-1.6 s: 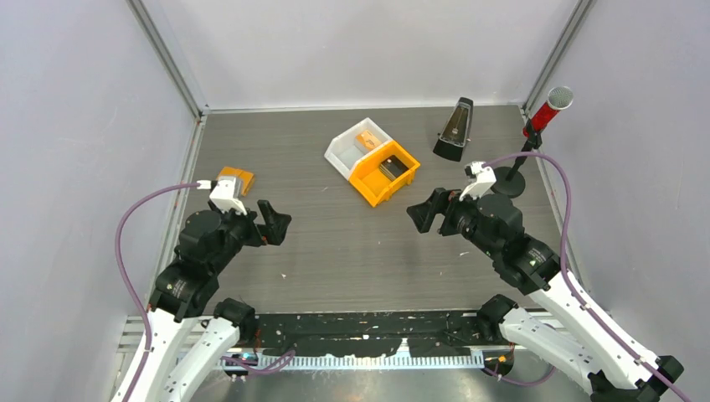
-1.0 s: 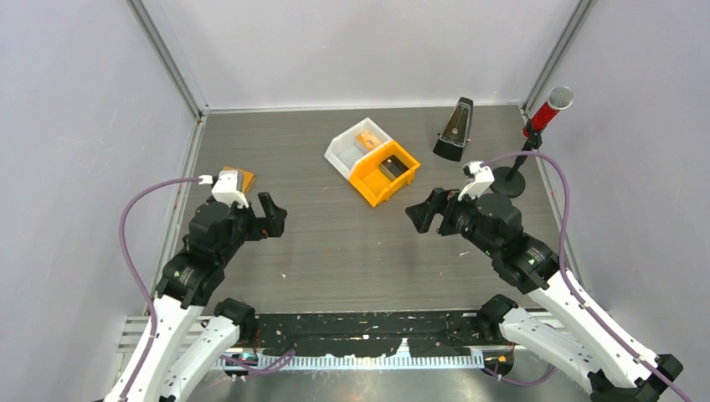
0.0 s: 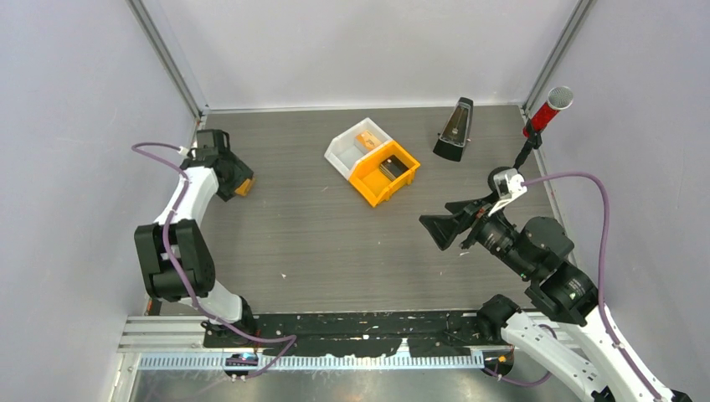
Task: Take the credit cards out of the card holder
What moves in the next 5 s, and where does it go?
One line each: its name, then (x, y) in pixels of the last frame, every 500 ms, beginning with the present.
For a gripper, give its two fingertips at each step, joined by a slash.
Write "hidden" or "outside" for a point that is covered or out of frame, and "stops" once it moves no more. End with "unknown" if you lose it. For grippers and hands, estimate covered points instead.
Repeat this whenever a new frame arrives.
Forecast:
orange card holder: (236, 181) (236, 180) (236, 179) (238, 182) (242, 191) (284, 214) (333, 241) (344, 257) stops
robot's left gripper: (235, 193)/(248, 178) (231, 196)/(238, 181) (236, 191)/(240, 179) (239, 189)/(239, 186) (240, 199)/(241, 198) (275, 223)/(275, 222) (323, 249)/(324, 249) (327, 264)/(337, 259) (290, 235)/(316, 230) (247, 242)/(275, 239) (238, 243)/(266, 238)
robot's right gripper: (420, 215)/(445, 203) (421, 216)/(445, 205) (417, 213)/(443, 203) (417, 211)/(442, 203) (422, 208)/(447, 202) (422, 215)/(448, 211) (423, 221)/(453, 217) (409, 234)/(435, 234) (379, 250)/(401, 249) (334, 250)/(351, 246) (337, 253)/(351, 249)

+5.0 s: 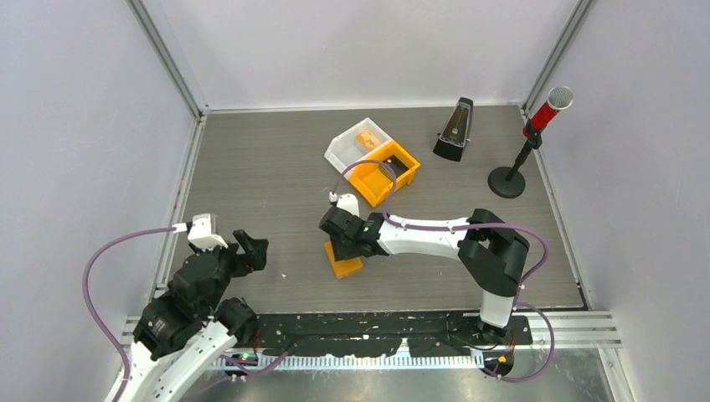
orange card holder: (344, 257) (343, 257) (342, 257) (341, 257) (347, 258) (349, 259) (348, 260) (356, 262) stops
robot's left gripper: (238, 243)/(266, 238) (243, 243)/(270, 239) (263, 247)/(290, 244) (301, 255)/(325, 253) (319, 253)/(341, 252) (329, 255)/(350, 253) (334, 253)/(347, 252) (337, 254)/(338, 254) stops
robot's right gripper: (338, 253)/(351, 249) (345, 251)/(348, 251) (350, 251)/(351, 250) (353, 249)/(354, 248) (357, 249)/(358, 249) (363, 250)/(364, 250) (361, 250)/(362, 249) (377, 244)/(386, 244) (371, 250)/(382, 250) (362, 261)/(372, 261) (350, 262)/(358, 261)

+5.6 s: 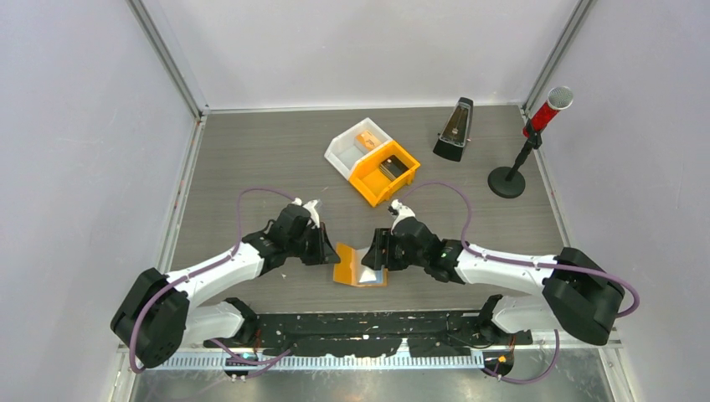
robot's right gripper: (363, 261)/(378, 260) (367, 264)/(383, 264) (368, 263)/(380, 263) (359, 260)/(370, 259) (357, 259)/(362, 259) (353, 262)/(359, 261) (351, 262)/(358, 261) (348, 266)/(356, 264) (342, 272)/(351, 271) stops

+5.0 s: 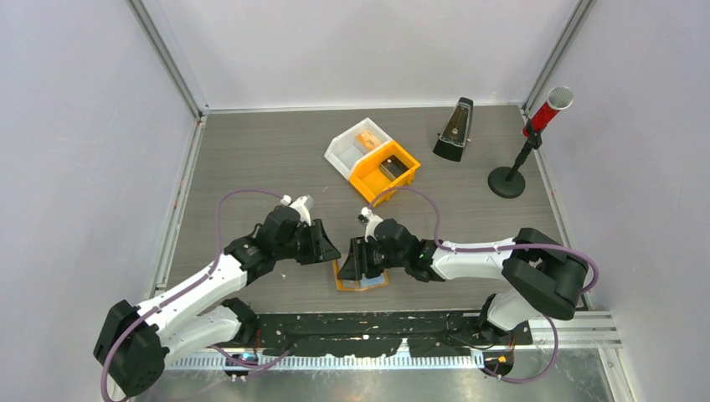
robot's left gripper: (331, 255)/(340, 254) (331, 252)/(340, 251) (338, 255)/(340, 255) (334, 262)/(335, 262) (330, 267)/(331, 267) (330, 268)/(331, 268) (328, 266)/(331, 265) (337, 263)/(339, 262) (335, 268)/(336, 267) stops
robot's right gripper: (338, 276)/(348, 274) (333, 278)/(345, 275) (337, 280)/(347, 277) (344, 273)/(354, 270) (350, 268)/(359, 267) (350, 269)/(358, 268) (349, 269)/(358, 268) (350, 269)/(359, 268) (352, 268)/(361, 267) (352, 270)/(361, 269) (360, 267)/(360, 267)

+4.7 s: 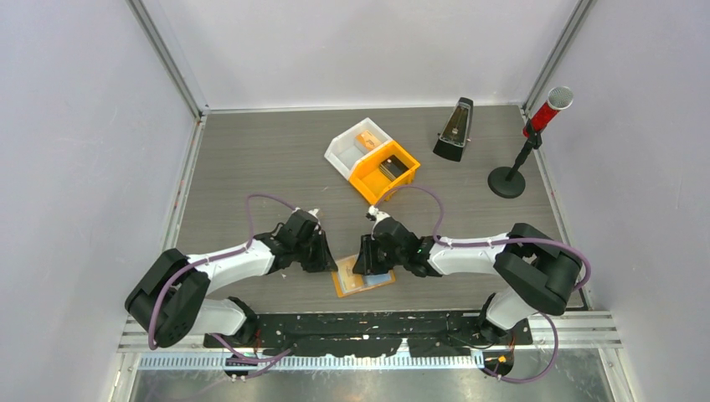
gold credit card: (352, 273) (356, 272) (360, 269) (367, 258) (368, 253) (365, 256) (362, 258) (358, 270) (356, 277) (355, 278) (358, 257)
robot's left gripper: (335, 268)/(337, 268) (335, 268)/(337, 268) (335, 269)/(337, 268) (335, 254)/(347, 252) (345, 253)/(358, 249) (354, 249)/(362, 245) (362, 249)/(362, 249) (360, 267)/(360, 268) (358, 273)/(359, 274) (358, 274)/(358, 274) (341, 258)/(357, 264)
robot's right gripper: (354, 270)/(359, 269) (364, 266)/(364, 266) (369, 262)/(370, 262) (375, 253)/(376, 253) (376, 246)/(376, 246) (374, 244)/(374, 244) (375, 247)/(379, 246) (380, 237)/(384, 232) (358, 260)/(361, 255) (358, 258)/(359, 258) (361, 242)/(361, 242)

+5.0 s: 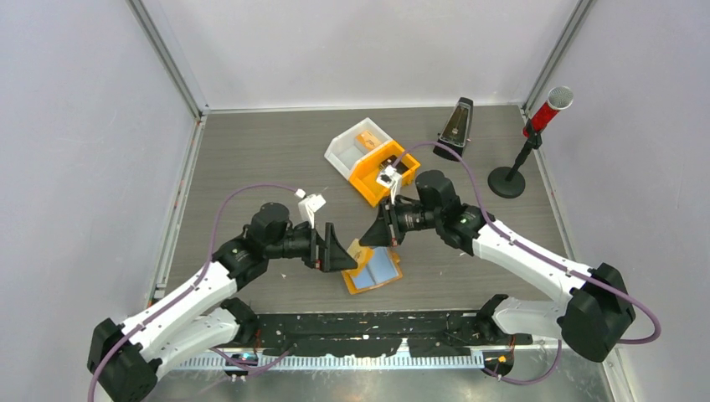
gold credit card: (358, 257) (358, 195) (367, 145) (367, 136) (368, 139) hidden hidden hidden hidden (367, 141) (367, 141)
robot's left gripper: (341, 258)/(357, 264) (306, 248)/(333, 254) (294, 252)/(324, 257) (284, 250)/(314, 255) (279, 251)/(310, 256) (278, 252)/(309, 257) (276, 251)/(307, 255) (274, 250)/(305, 254) (274, 250)/(305, 254) (275, 252)/(306, 255) (296, 261)/(323, 263)
robot's right gripper: (361, 242)/(361, 241) (368, 184)/(368, 184) (379, 138)/(379, 139) (378, 129)/(378, 130) (382, 134)/(382, 135) (380, 135)/(380, 136) (377, 136)/(377, 136) (377, 132)/(378, 135) (381, 131)/(384, 136) (389, 113)/(396, 122) (386, 199)/(395, 201)

